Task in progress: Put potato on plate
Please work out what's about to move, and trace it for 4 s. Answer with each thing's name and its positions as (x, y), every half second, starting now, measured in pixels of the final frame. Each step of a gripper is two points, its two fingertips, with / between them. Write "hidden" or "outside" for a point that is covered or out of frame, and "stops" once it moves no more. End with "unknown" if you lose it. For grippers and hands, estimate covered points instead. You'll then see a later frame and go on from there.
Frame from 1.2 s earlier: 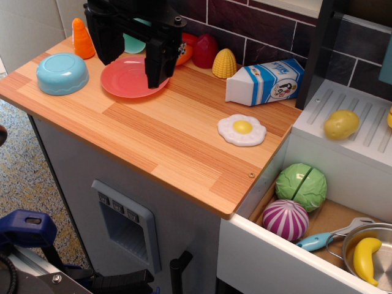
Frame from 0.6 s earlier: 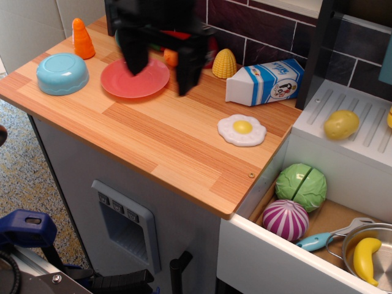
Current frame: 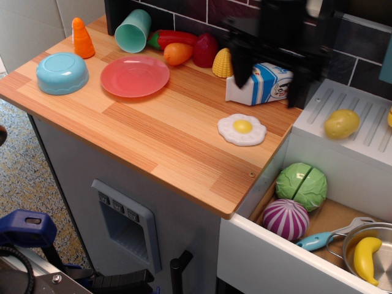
yellow potato: (341, 124) (341, 124) (340, 124) (339, 123) (333, 122) (308, 109) (234, 55) (153, 50) (132, 63)
black robot gripper: (240, 88)/(292, 108) (309, 110)/(357, 130) (309, 116)/(355, 136) (309, 123)/(352, 142) (306, 127)/(344, 144) (286, 116)/(318, 130) (210, 61)/(246, 75) (135, 54)/(163, 68) (116, 69)/(138, 80)

